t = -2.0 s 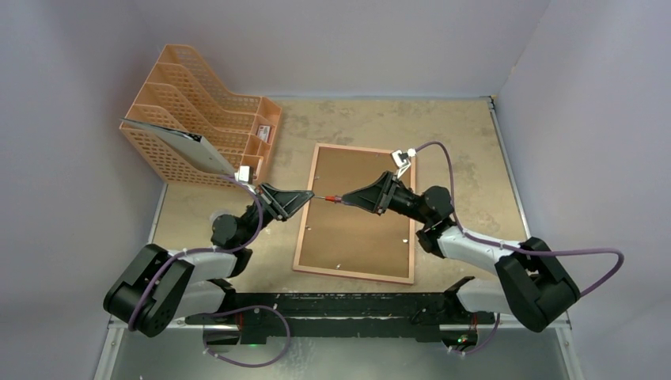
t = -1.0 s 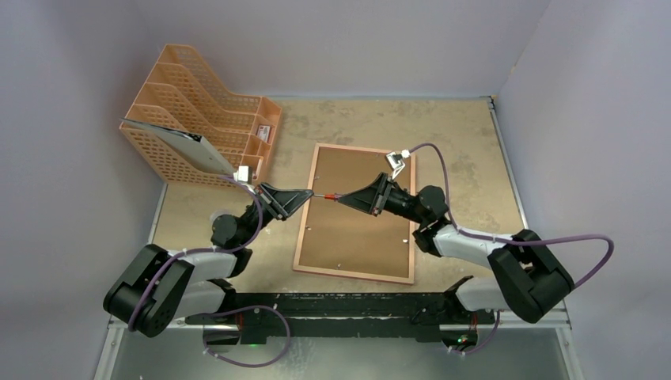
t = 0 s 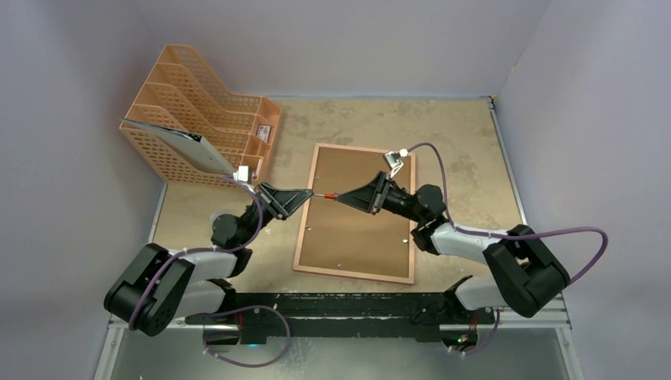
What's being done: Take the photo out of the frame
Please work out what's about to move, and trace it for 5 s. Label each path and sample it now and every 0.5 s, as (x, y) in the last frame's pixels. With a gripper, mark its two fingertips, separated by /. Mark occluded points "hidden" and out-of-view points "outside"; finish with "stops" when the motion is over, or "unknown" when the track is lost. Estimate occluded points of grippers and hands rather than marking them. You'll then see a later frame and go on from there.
red-handled screwdriver: (334, 196) (335, 194) (338, 196) (338, 200) (338, 207) (348, 196) (346, 197) (341, 200) stops
robot's left gripper: (312, 190)/(312, 190) (302, 188)/(307, 190) (297, 195)/(314, 196) (301, 187)/(318, 194) (308, 194)/(322, 201) (305, 187)/(313, 192) (316, 192)/(316, 192) stops
robot's right gripper: (337, 197)/(337, 197) (342, 195)/(344, 195) (344, 198)/(347, 198) (344, 199)/(348, 199) (340, 210)/(342, 209) (357, 199)/(358, 199) (354, 199)/(353, 198) (349, 199)/(348, 200) (346, 199)/(346, 199) (345, 199)/(344, 199) (346, 200)/(346, 189)

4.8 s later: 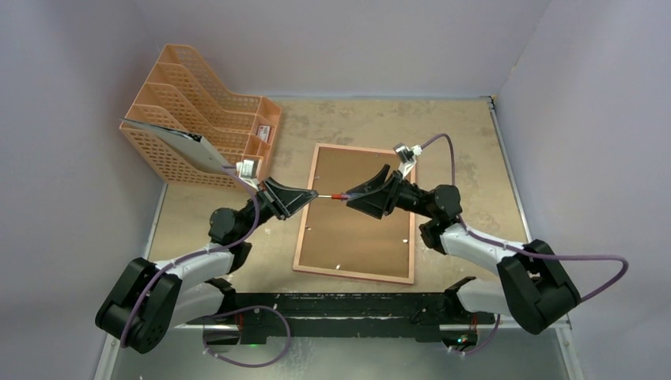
red-handled screwdriver: (340, 196) (340, 195) (340, 195) (341, 194) (347, 190) (352, 194) (355, 207) (359, 209) (362, 225) (362, 244) (358, 255)
robot's left gripper: (316, 191)/(316, 191) (316, 190)/(316, 190) (316, 190)/(316, 190) (316, 190)/(316, 190) (309, 188)/(317, 188) (284, 218)/(305, 213) (281, 239)/(302, 235) (283, 243)/(303, 239) (298, 243)/(318, 244) (301, 244)/(306, 244) (301, 244)/(306, 244)
robot's right gripper: (347, 201)/(346, 193) (345, 200)/(346, 191) (345, 197)/(345, 192) (345, 196)/(345, 194) (349, 190)/(350, 189) (356, 187)/(360, 187) (361, 209)/(365, 208) (358, 204)/(362, 204) (366, 220)/(370, 220) (365, 241)/(369, 240) (362, 251)/(366, 250)

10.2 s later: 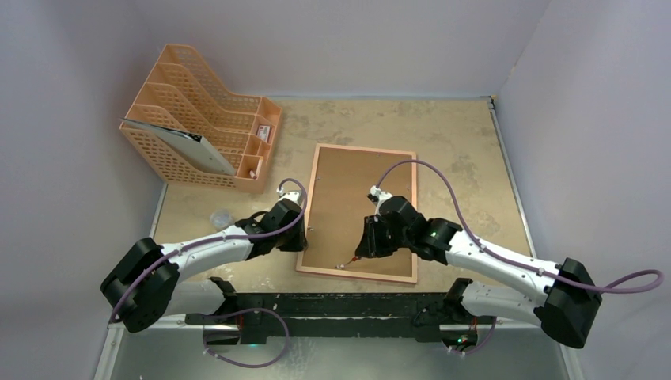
red-handled screwdriver: (356, 257) (356, 260) (356, 261) (355, 260) (356, 256) (356, 256) (356, 260) (356, 257) (355, 253) (362, 242) (374, 227)
robot's right gripper: (357, 252)/(361, 252) (356, 258)/(360, 257) (357, 259)/(361, 258) (356, 256)/(360, 255) (358, 253)/(362, 252) (358, 252)/(362, 251) (356, 256)/(360, 255) (356, 254)/(360, 253) (357, 251)/(361, 251) (373, 233)/(377, 233) (385, 219)/(390, 219)

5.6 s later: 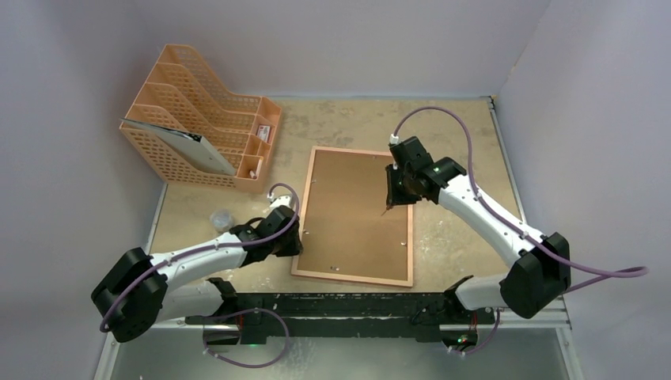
red-handled screwdriver: (390, 207) (401, 213) (404, 212) (404, 216) (404, 222) (401, 225) stops
robot's right gripper: (389, 202)/(394, 202) (405, 207)/(410, 207) (402, 208)/(407, 208) (403, 210)/(408, 210) (403, 217)/(407, 217) (398, 221)/(403, 221) (401, 227)/(406, 227) (397, 231)/(402, 231) (398, 231)/(403, 231) (397, 228)/(402, 228) (401, 226)/(406, 226)

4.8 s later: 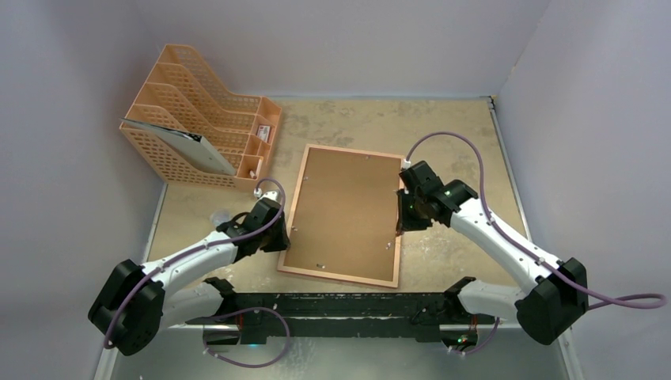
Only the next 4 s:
red-handled screwdriver: (401, 232) (396, 224) (392, 216) (384, 211) (386, 208) (380, 202) (366, 211) (351, 224) (333, 239)
robot's left gripper: (283, 243)/(289, 243) (284, 244)/(289, 244) (293, 249)/(298, 249) (289, 253)/(303, 252) (282, 219)/(302, 217) (287, 215)/(306, 214) (296, 216)/(304, 216) (299, 219)/(303, 219) (296, 226)/(300, 226)
robot's right gripper: (399, 228)/(404, 228) (404, 218)/(409, 218) (397, 211)/(402, 211) (384, 206)/(389, 206) (388, 204)/(392, 206) (384, 197)/(388, 199) (369, 207)/(374, 208) (353, 220)/(357, 220) (334, 236)/(338, 235)

